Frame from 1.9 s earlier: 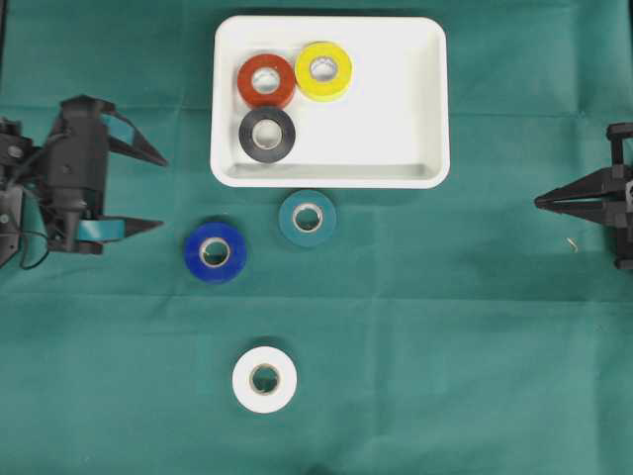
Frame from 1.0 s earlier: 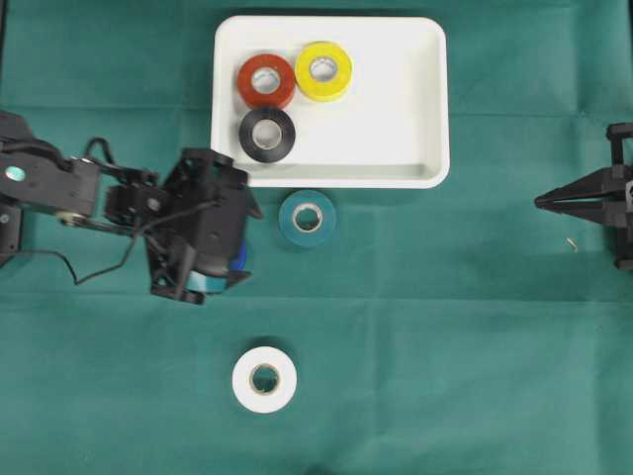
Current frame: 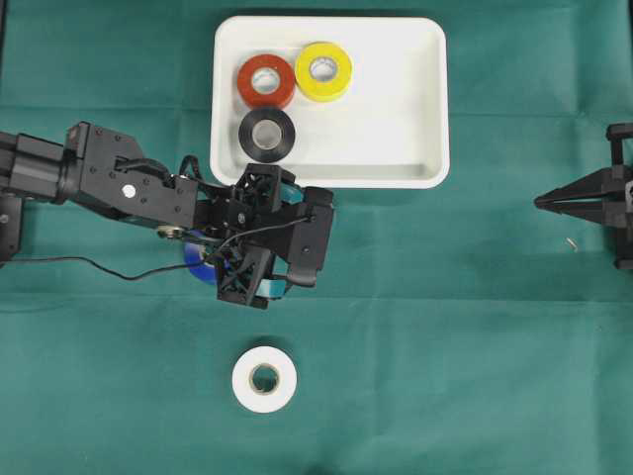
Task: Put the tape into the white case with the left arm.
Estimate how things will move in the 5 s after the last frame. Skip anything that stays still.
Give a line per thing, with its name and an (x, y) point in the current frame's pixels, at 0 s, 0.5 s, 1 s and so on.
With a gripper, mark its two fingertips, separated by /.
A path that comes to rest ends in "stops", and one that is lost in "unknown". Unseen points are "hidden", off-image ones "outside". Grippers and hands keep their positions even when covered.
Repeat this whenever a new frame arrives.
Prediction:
teal tape roll: (308, 218) (308, 218) (308, 218) hidden hidden hidden hidden hidden hidden hidden (324, 133)
robot's left gripper: (308, 225)/(294, 285) (314, 227)/(301, 285) (316, 222)/(304, 279) (312, 242)/(309, 256) (306, 249)/(303, 263) (298, 252)/(294, 267) (299, 223)/(296, 238) (314, 162)/(312, 177) (331, 139)/(329, 154) (330, 140)/(328, 155) (334, 115)/(327, 178)

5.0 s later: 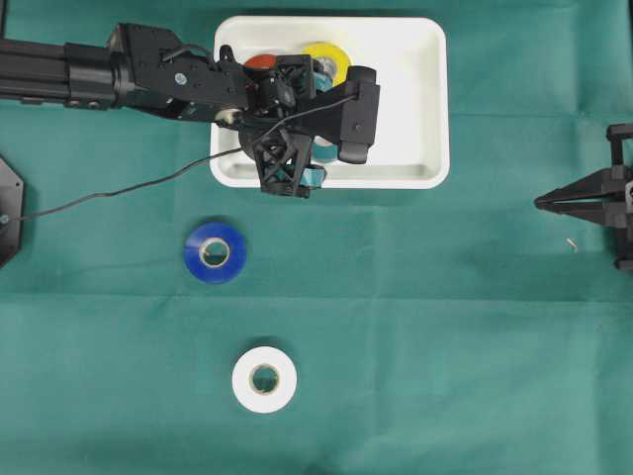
robot's left gripper: (334, 115)/(327, 178) (309, 112)/(302, 177) (260, 141)/(247, 208) (212, 146)/(198, 214) (163, 151)/(150, 220) (131, 152)/(122, 223) (130, 155)/(121, 226) (138, 162)/(126, 233) (178, 200)/(158, 268) (219, 243)/(191, 308) (263, 304)/(228, 365)

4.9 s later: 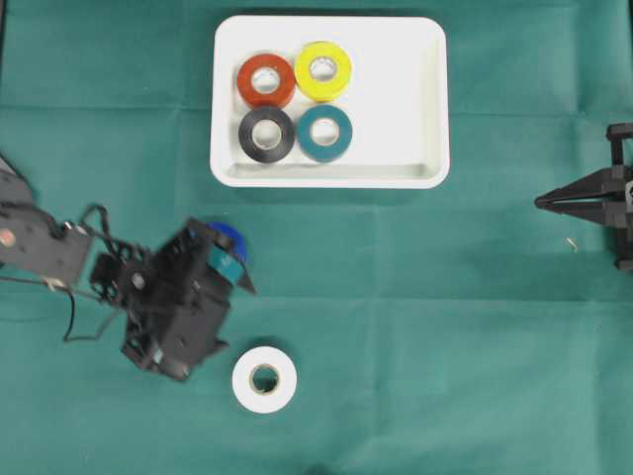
white tape roll: (264, 379) (264, 379) (264, 375) (264, 372) (264, 370) (270, 346) (304, 241) (347, 154) (372, 117) (379, 111) (386, 106)
robot's left gripper: (255, 290)/(221, 352) (290, 329)/(254, 388) (306, 336)/(271, 392) (292, 346)/(283, 361) (288, 345)/(279, 360) (288, 323)/(278, 340) (318, 212)/(311, 230) (365, 122)/(361, 140) (385, 91)/(382, 109) (391, 81)/(389, 99) (395, 56)/(389, 104)

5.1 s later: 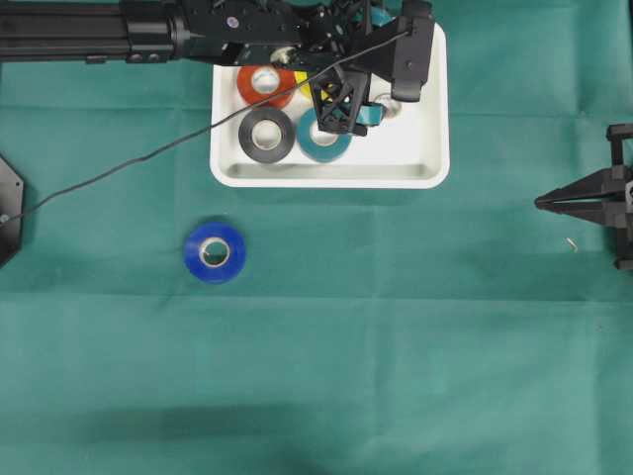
robot's left gripper: (396, 49)/(389, 111) (372, 70)/(363, 135) (304, 103)/(296, 172) (255, 124)/(248, 194) (208, 146)/(197, 218) (139, 160)/(129, 232) (128, 169)/(116, 239) (145, 189)/(130, 257) (189, 232)/(167, 296) (220, 258)/(195, 318) (219, 253)/(196, 313)

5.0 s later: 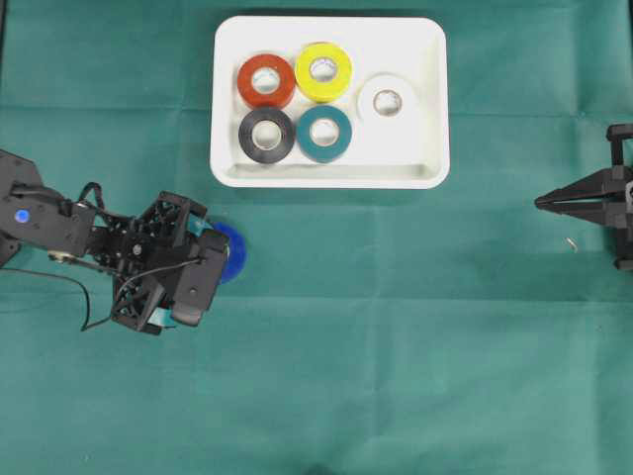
blue tape roll: (215, 252) (213, 251) (212, 250) (211, 249) (205, 243) (229, 226) (287, 177) (347, 141) (379, 129) (392, 129) (391, 144)
robot's left gripper: (219, 253)/(196, 313) (222, 254)/(200, 312) (215, 275)/(208, 293) (213, 268)/(207, 284) (206, 262)/(199, 279) (230, 242)/(225, 260) (291, 196)/(285, 213) (348, 153)/(343, 170) (392, 142)/(387, 159) (396, 141)/(391, 158) (402, 119)/(383, 180)

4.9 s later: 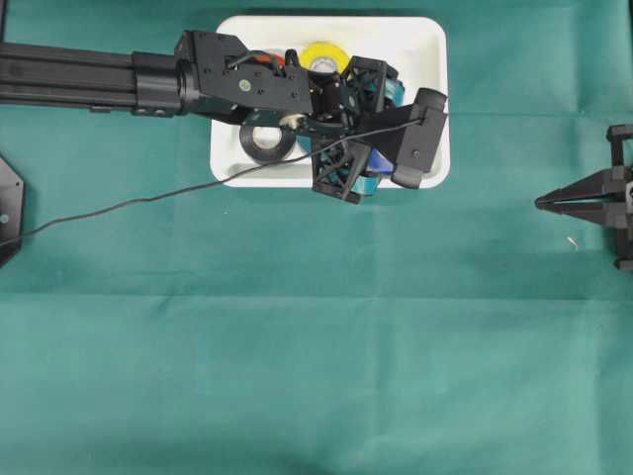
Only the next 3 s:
robot's left gripper: (403, 118)/(384, 180) (379, 118)/(360, 181) (315, 139)/(298, 204) (255, 145)/(244, 214) (203, 144)/(197, 214) (156, 143)/(151, 214) (115, 135)/(112, 210)

